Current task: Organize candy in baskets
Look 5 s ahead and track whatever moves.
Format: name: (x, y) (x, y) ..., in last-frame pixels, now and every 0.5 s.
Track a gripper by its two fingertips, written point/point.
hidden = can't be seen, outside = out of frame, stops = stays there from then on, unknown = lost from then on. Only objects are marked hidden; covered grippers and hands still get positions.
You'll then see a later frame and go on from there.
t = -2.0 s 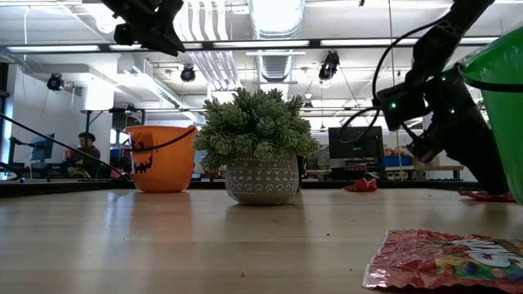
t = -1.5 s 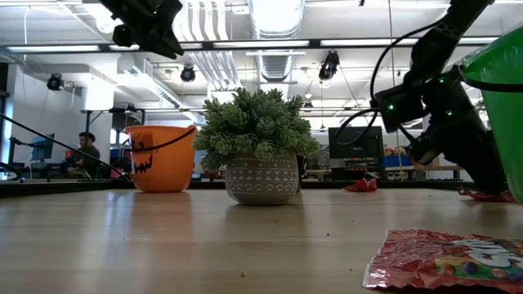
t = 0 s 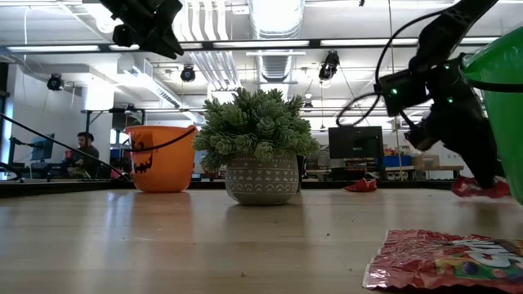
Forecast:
red candy packet: (482, 189) (450, 170) (371, 126) (302, 100) (249, 80) (226, 68) (221, 64) (216, 60) (213, 58) (212, 58) (193, 74)
robot's left gripper: (177, 56)/(183, 53) (177, 56)/(183, 53) (177, 41)/(184, 36) (175, 37)/(181, 31) (174, 55)/(178, 50) (189, 50)/(192, 43) (199, 53)/(202, 45) (210, 59)/(212, 51) (213, 52)/(213, 50) (212, 50)/(212, 50) (200, 62)/(200, 62)
robot's right gripper: (490, 186)/(490, 186) (454, 167)/(454, 167) (375, 122)/(375, 122) (309, 106)/(309, 106) (254, 81)/(254, 81) (226, 67)/(226, 67) (221, 61)/(221, 61) (220, 59)/(220, 59) (219, 59)/(219, 59) (218, 55)/(218, 56) (221, 42)/(226, 52)

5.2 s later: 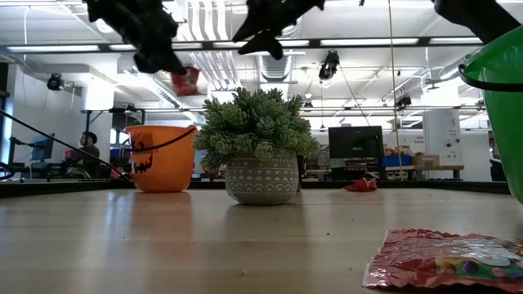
red candy packet: (185, 81) (164, 100) (159, 105) hidden hidden hidden hidden hidden hidden hidden hidden
robot's left gripper: (187, 72)/(187, 72) (167, 90)/(167, 90) (160, 98)/(160, 97) (159, 98)/(161, 96) (159, 99)/(161, 96) (159, 98)/(161, 96) (154, 101)/(155, 98) (149, 102)/(149, 100) (144, 104)/(143, 103) stops
robot's right gripper: (235, 40)/(239, 50) (298, 61)/(301, 66) (308, 66)/(311, 70) (313, 77)/(317, 79) (315, 103)/(323, 106) (337, 143)/(346, 143) (341, 161)/(352, 162) (333, 160)/(345, 160) (353, 172)/(366, 170) (355, 168)/(368, 166) (356, 175)/(370, 174)

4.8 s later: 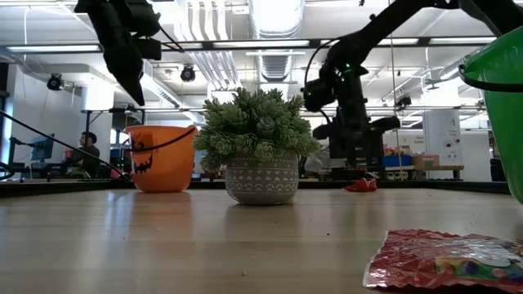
crumpled red candy packet: (361, 185) (361, 185) (365, 187) (359, 163) (350, 134) (334, 108) (305, 88) (277, 68) (246, 51) (224, 44) (219, 42)
robot's left gripper: (143, 105)/(142, 103) (140, 105)/(140, 104) (140, 105)/(140, 104) (137, 106)/(136, 106) (136, 106)/(136, 106) (151, 102)/(151, 100) (195, 63)/(195, 55) (209, 31)/(209, 21) (208, 21)/(209, 12) (212, 34)/(213, 22) (212, 35)/(212, 20)
robot's right gripper: (355, 169)/(369, 167) (354, 183)/(368, 182) (363, 196)/(374, 196) (370, 194)/(371, 193) (360, 144)/(361, 144) (331, 112)/(331, 112) (305, 91)/(305, 92) (278, 64)/(278, 64) (244, 55)/(244, 55) (225, 46)/(225, 46) (222, 45)/(222, 45)

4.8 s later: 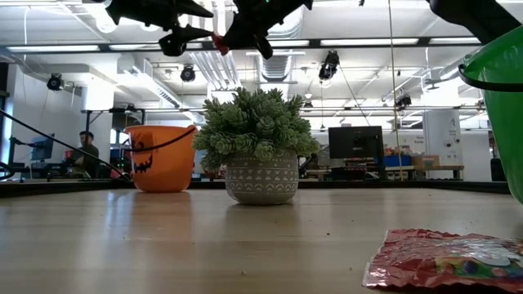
crumpled red candy packet: (220, 43) (217, 39) (218, 39) (218, 40) (218, 36) (203, 39) (188, 43) (176, 64) (164, 90) hidden hidden
robot's left gripper: (212, 31)/(213, 16) (210, 40)/(212, 25) (216, 49)/(218, 34) (221, 42)/(221, 31) (222, 32)/(222, 31) (222, 31)/(222, 30) (199, 40)/(199, 39) (167, 69)/(167, 69) (169, 89)/(170, 89) (166, 89)/(168, 86) (163, 90)/(165, 86)
robot's right gripper: (222, 46)/(222, 46) (220, 41)/(220, 41) (219, 41)/(220, 41) (220, 41)/(220, 41) (220, 40)/(220, 40) (219, 37)/(222, 42) (235, 38)/(240, 48) (255, 53)/(260, 63) (257, 53)/(262, 63) (263, 56)/(268, 66) (292, 53)/(295, 65)

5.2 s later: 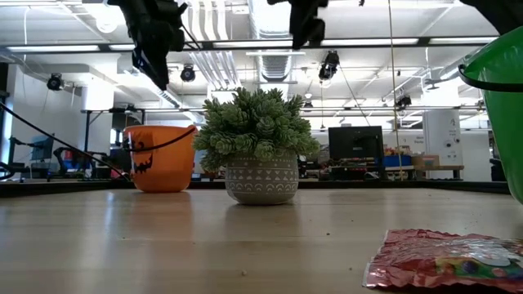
robot's right gripper: (293, 32)/(295, 47) outside/(301, 14) outside outside outside outside outside (296, 52)/(385, 70) (340, 117)/(431, 127) (416, 121)/(514, 121) (408, 155)/(501, 156)

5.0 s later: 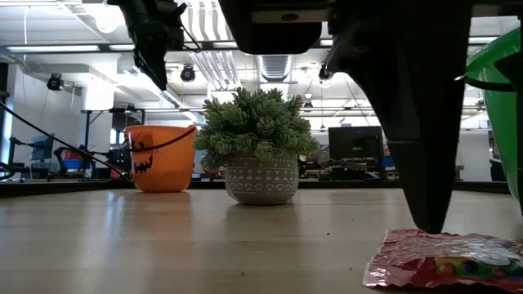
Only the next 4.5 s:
red Skittles packet: (454, 261) (450, 259) (449, 256) (460, 257) (466, 264) (458, 261) (451, 261) (440, 263) (440, 264) (410, 266)
robot's right gripper: (408, 155)/(501, 156) (411, 186)/(499, 185) (435, 266)/outside outside (467, 284)/(481, 284) (402, 236)/(479, 238) (373, 178)/(457, 183) (409, 140)/(513, 147) (488, 161)/outside (412, 168)/(514, 177)

